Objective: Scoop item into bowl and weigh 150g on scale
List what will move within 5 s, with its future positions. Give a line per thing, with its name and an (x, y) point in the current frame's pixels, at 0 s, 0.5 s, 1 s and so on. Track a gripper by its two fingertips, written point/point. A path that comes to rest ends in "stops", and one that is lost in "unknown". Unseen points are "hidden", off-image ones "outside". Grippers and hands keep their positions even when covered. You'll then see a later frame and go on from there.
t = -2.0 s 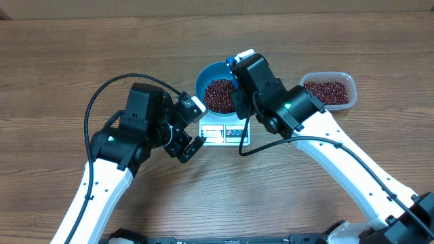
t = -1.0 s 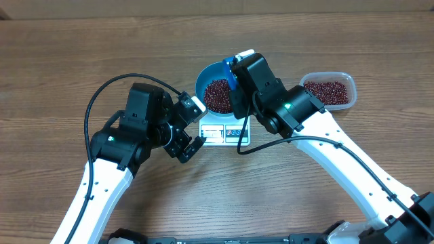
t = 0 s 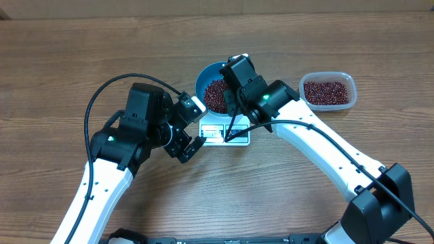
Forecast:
blue plastic scoop: (234, 83) (232, 85) (230, 86) (229, 86) (230, 83) (231, 81) (241, 76) (259, 61) (285, 61) (311, 65) (325, 71)
robot's right gripper: (240, 95)/(240, 95) (240, 97)/(240, 97) (237, 100)/(237, 100) (232, 100)/(232, 100) (235, 93)/(235, 93) (235, 92)/(235, 92) (242, 88)/(242, 88) (260, 68)/(260, 68) (291, 74)/(291, 74) (306, 75)/(306, 75) (324, 84)/(324, 84)

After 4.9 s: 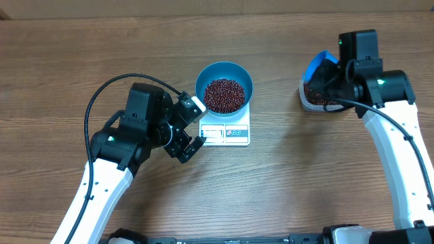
blue plastic scoop: (321, 70) (341, 72) (349, 77) (346, 83) (336, 88) (325, 93) (319, 95) stops
robot's right gripper: (319, 82)/(319, 82) (336, 89)/(336, 89) (352, 89)/(352, 89) (351, 88)/(351, 88) (337, 92)/(337, 92) (318, 90)/(322, 97) (316, 89)/(323, 103) (309, 85)/(331, 108) (323, 110)/(364, 119) (319, 108)/(360, 116) (313, 109)/(353, 117)

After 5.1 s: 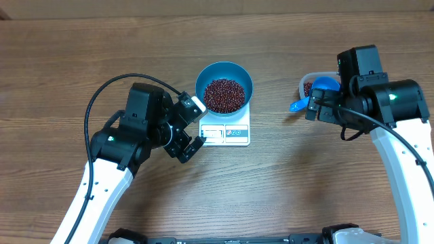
robot's left gripper: (180, 113)/(204, 140) (180, 113)/(204, 140) (178, 121)/(201, 148) (169, 127)/(194, 154) (133, 119)/(171, 137) (110, 118)/(155, 131) (98, 124)/(147, 134) (103, 130)/(148, 137) (106, 139)/(144, 138) (109, 144)/(145, 142) (109, 144)/(145, 142)

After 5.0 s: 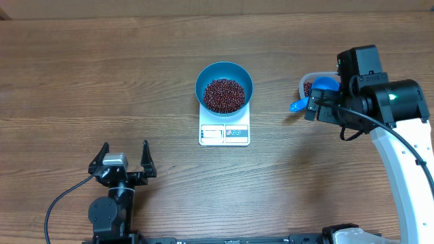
robot's right gripper: (312, 110)/(352, 117) (312, 110)/(352, 117) (313, 109)/(353, 117) (313, 107)/(353, 115) (308, 71)/(345, 79) (300, 100)/(332, 95) (303, 129)/(336, 123) (299, 140)/(333, 135) (305, 139)/(342, 134) stops

